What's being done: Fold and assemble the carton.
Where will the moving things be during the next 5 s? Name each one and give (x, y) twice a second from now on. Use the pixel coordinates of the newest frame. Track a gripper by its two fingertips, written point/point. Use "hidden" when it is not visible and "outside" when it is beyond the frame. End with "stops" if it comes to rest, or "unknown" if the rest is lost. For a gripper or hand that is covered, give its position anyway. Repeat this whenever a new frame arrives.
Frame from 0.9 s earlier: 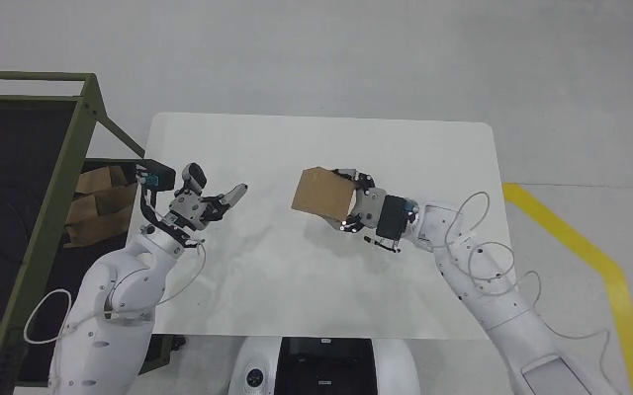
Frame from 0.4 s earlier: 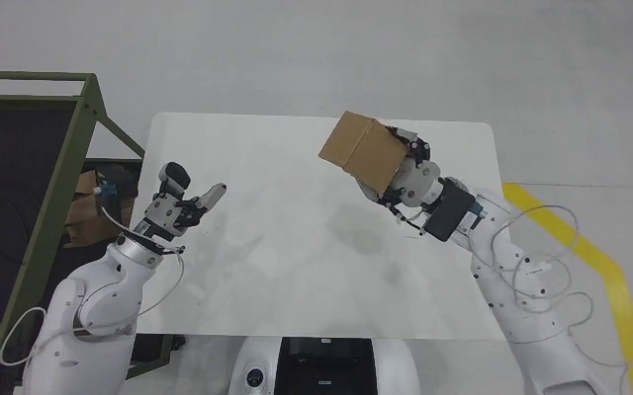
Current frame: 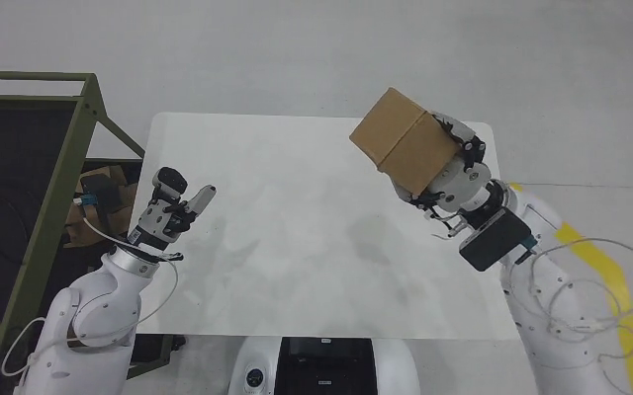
small brown cardboard carton: (405, 142) (445, 141) (385, 141) (339, 142) (345, 144) (351, 147) (358, 149) (366, 152) (373, 155) (356, 170) (333, 188)
robot's right gripper: (377, 182)/(444, 109) (420, 189)/(499, 107) (394, 195)/(429, 100) (340, 188)/(357, 94) (329, 193)/(361, 93) (326, 194)/(378, 110) (333, 187)/(387, 117) (349, 191)/(399, 103) (375, 207)/(403, 104) (405, 224)/(409, 108) (345, 236)/(353, 137)

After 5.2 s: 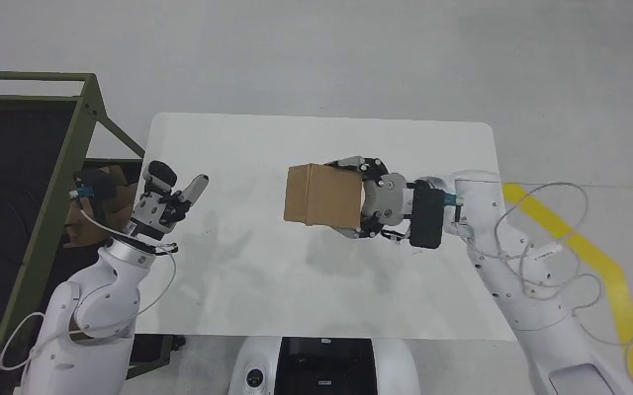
small brown cardboard carton: (323, 196) (309, 220) (306, 223) (308, 221) (305, 218) (303, 216) (303, 216) (306, 217) (311, 219) (314, 220) (317, 221)
robot's left gripper: (165, 165)/(208, 180) (158, 165)/(201, 177) (158, 165)/(201, 177) (158, 165)/(201, 177) (158, 165)/(201, 177) (162, 168)/(206, 180) (200, 186)/(248, 203) (233, 194)/(276, 218) (246, 198)/(288, 225) (257, 203)/(298, 234) (248, 195)/(290, 224)
robot's right gripper: (323, 237)/(328, 156) (306, 248)/(304, 192) (303, 247)/(303, 199) (305, 242)/(307, 196) (308, 245)/(310, 190) (310, 240)/(313, 184) (323, 224)/(337, 162) (340, 231)/(363, 162) (345, 234)/(370, 164) (349, 227)/(377, 159) (358, 209)/(394, 149)

